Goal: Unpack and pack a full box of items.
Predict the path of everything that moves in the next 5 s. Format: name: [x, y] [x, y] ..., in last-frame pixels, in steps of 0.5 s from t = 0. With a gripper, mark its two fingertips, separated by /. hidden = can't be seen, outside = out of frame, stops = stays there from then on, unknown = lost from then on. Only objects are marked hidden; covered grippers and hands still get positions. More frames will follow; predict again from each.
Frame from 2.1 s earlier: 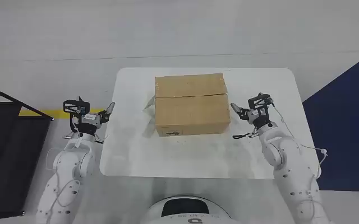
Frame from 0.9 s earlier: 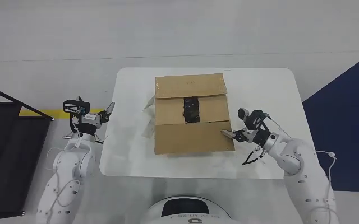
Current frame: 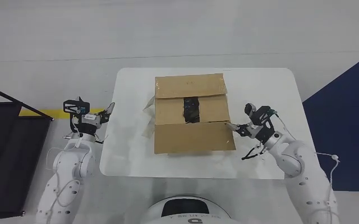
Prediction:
brown cardboard box: [192, 113] [192, 113] [192, 113] [193, 113] [193, 113] [193, 113] [193, 113] [193, 112] [193, 110] [193, 107] [193, 105]
robot's right gripper: [224, 126]/[245, 105] [217, 105]/[243, 91] [219, 93]/[246, 85] [221, 91]/[250, 84] [219, 70]/[247, 77] [216, 98]/[242, 88] [217, 96]/[247, 87] [216, 82]/[248, 77] [214, 64]/[242, 73] [215, 51]/[239, 66] [207, 52]/[228, 67]

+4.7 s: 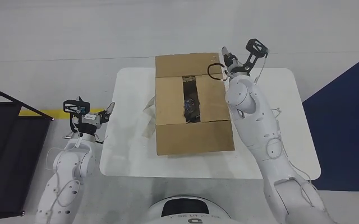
brown cardboard box: [193, 105] [193, 105] [193, 105] [191, 106] [190, 106] [186, 105] stops
robot's left gripper: [79, 98]/[115, 103] [79, 98]/[115, 103] [79, 98]/[115, 103] [79, 98]/[115, 103] [79, 98]/[115, 103] [80, 95]/[116, 99] [88, 93]/[124, 101] [102, 86]/[139, 102] [111, 96]/[138, 114] [110, 80]/[142, 100] [152, 83]/[170, 108]
robot's right gripper: [220, 46]/[244, 62] [189, 64]/[208, 74] [174, 85]/[197, 92] [157, 86]/[178, 97] [137, 79]/[155, 96] [128, 85]/[147, 103] [172, 51]/[179, 74] [228, 54]/[227, 76] [232, 63]/[233, 85] [227, 66]/[228, 89] [223, 77]/[220, 100]

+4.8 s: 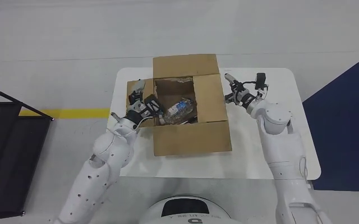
robot's left gripper: [138, 79]/[161, 105] [164, 89]/[178, 114] [193, 93]/[207, 120] [185, 79]/[206, 104] [205, 79]/[226, 107] [218, 82]/[235, 111] [138, 50]/[180, 71] [99, 81]/[137, 90] [107, 91]/[140, 99] [111, 96]/[142, 106] [111, 96]/[142, 106]
robot's right gripper: [226, 73]/[226, 95] [224, 80]/[220, 103] [235, 84]/[227, 107] [237, 83]/[229, 105] [246, 85]/[232, 107] [301, 90]/[273, 108] [264, 67]/[251, 88] [225, 71]/[231, 93] [229, 67]/[233, 89] [220, 64]/[227, 83] [188, 80]/[207, 88]

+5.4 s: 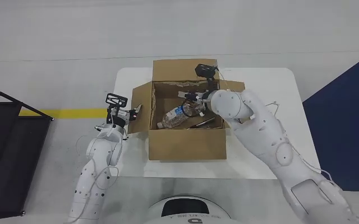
silver metal cylinder: [201, 108] hidden hidden hidden hidden hidden [198, 87] [233, 91] [259, 98] [264, 106] [268, 114]
robot's right gripper: [176, 95]/[204, 97] [185, 105]/[215, 101] [188, 106]/[212, 104] [192, 107]/[206, 107] [193, 105]/[202, 105] [197, 105]/[198, 105] [193, 89]/[193, 89] [239, 83]/[239, 84] [283, 107]/[283, 107] [279, 112]/[279, 112] [277, 112]/[277, 113]

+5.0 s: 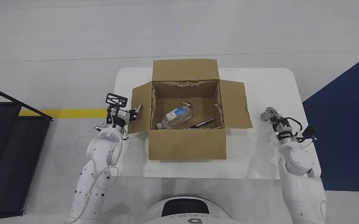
clear plastic water bottle: [176, 118] [176, 118] [176, 118] [176, 118] [176, 118] [176, 118] [176, 120] [175, 120] [191, 101] [240, 88] [290, 112]
robot's right gripper: [277, 112]/[277, 113] [285, 105]/[275, 123] [265, 72]/[266, 92] [236, 68]/[244, 87] [170, 97]/[198, 99] [171, 105]/[199, 106] [173, 112]/[197, 112] [175, 107]/[191, 108] [190, 96]/[204, 99] [261, 80]/[262, 91] [307, 120]/[297, 131]

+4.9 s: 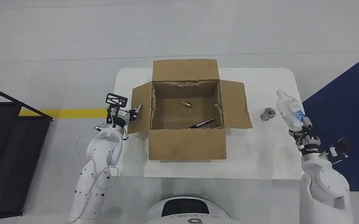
clear plastic water bottle: [291, 111] [289, 119] [280, 118] hidden hidden [277, 117] stops
small pointed metal part: [187, 104] [187, 104] [187, 104] [187, 104] [187, 104] hidden hidden hidden hidden [191, 94] [235, 96]
robot's right gripper: [306, 115]/[296, 125] [302, 127]/[294, 139] [295, 112]/[286, 134] [268, 82]/[263, 106] [243, 77]/[244, 97] [170, 100]/[188, 97] [169, 99]/[197, 96] [178, 100]/[192, 100] [179, 95]/[187, 96] [182, 92]/[191, 92] [233, 86]/[241, 91]

